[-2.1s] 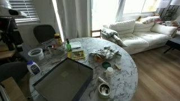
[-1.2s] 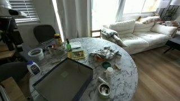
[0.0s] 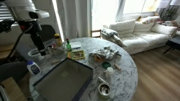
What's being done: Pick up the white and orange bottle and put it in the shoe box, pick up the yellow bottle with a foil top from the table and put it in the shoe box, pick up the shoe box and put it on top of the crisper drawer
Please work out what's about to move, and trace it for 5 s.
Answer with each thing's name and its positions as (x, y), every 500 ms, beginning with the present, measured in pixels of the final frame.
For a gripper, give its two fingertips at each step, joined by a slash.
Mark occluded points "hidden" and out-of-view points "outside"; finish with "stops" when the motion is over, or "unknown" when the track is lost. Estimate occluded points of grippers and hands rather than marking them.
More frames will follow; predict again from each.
gripper: (45, 55)/(41, 50) (48, 56)/(46, 49) (60, 52)/(58, 46) (64, 52)/(62, 47) (86, 59)/(85, 52) (92, 60)/(92, 54) (100, 66)/(100, 60) (107, 71)/(106, 64) (110, 73)/(108, 65) (112, 76)/(111, 70) (113, 74)/(112, 69)

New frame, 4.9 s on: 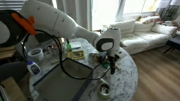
white pill bottle: (109, 72) (111, 67) (108, 61) (92, 62) (78, 64) (76, 68) (75, 72) (76, 72) stops
gripper: (112, 75)/(112, 70) (115, 69)/(115, 64) (112, 63)/(110, 58) (95, 62)/(92, 58) (80, 65)/(76, 60) (76, 70)/(73, 66) (78, 73)/(76, 69) (83, 72)/(79, 66) (90, 67)/(87, 59) (92, 81)/(93, 71) (92, 82)/(95, 72)

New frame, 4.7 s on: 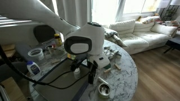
yellow bottle with foil top: (104, 91) (104, 91) (104, 91) (104, 91) (104, 91) (104, 91) (105, 91) (107, 91) (107, 88) (106, 83) (98, 73)
gripper: (92, 84)/(94, 73) (93, 82)/(95, 72) (97, 84)/(98, 74) (99, 87)/(99, 80) (102, 90)/(102, 79) (104, 89)/(104, 82) (105, 87)/(105, 84) (106, 85)/(106, 83) (107, 82)/(107, 81) (106, 77)/(106, 76) (100, 66)/(99, 65)

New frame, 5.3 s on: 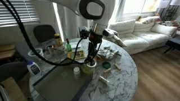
yellow bottle with foil top: (89, 66) (74, 70) (60, 75) (62, 79) (66, 84) (67, 88) stops
gripper: (89, 60)/(89, 59) (69, 56)/(69, 55) (60, 68)/(60, 67) (61, 71)/(61, 70) (67, 78)/(67, 77) (69, 82)/(70, 79) (71, 76)/(73, 69) (77, 62)/(81, 55) (78, 62)/(82, 55) (78, 62)/(82, 56) (80, 64)/(84, 56)

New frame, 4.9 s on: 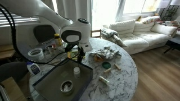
white pill bottle: (77, 73) (77, 73) (77, 73) (77, 73) (76, 73) (76, 71) (74, 64) (70, 56) (67, 51) (77, 56) (79, 57)
yellow bottle with foil top: (67, 88) (67, 88) (67, 88) (71, 89) (76, 90) (78, 88) (78, 80) (75, 70) (71, 62) (80, 64) (82, 65)
dark open shoe box: (64, 81) (64, 81) (64, 81) (67, 82) (70, 83) (72, 82) (71, 76) (67, 68) (62, 59) (63, 58) (64, 58)
gripper: (80, 63)/(84, 56) (81, 65)/(85, 58) (83, 67)/(85, 61) (82, 70)/(83, 66) (80, 68)/(80, 68) (77, 65)/(77, 64) (76, 59)/(76, 59) (69, 49)/(69, 49) (61, 42)/(61, 42) stops

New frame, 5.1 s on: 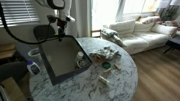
white pill bottle: (79, 57) (74, 50) (69, 43) (66, 42) (66, 42) (64, 40) (62, 39) (61, 37) stops
yellow bottle with foil top: (82, 65) (77, 56) (72, 49) (69, 47) (68, 47) (67, 46) (66, 43) (64, 42) stops
dark open shoe box: (64, 58) (59, 50) (55, 44) (52, 42) (52, 42) (51, 41) (49, 40) stops
gripper: (60, 41)/(60, 41) (55, 36)/(55, 36) (50, 31)/(50, 31) (47, 30)/(47, 29) (47, 30)/(47, 29) (46, 30)/(46, 30) (44, 29)/(43, 29) (43, 30)/(42, 30) (44, 30)/(44, 30) stops

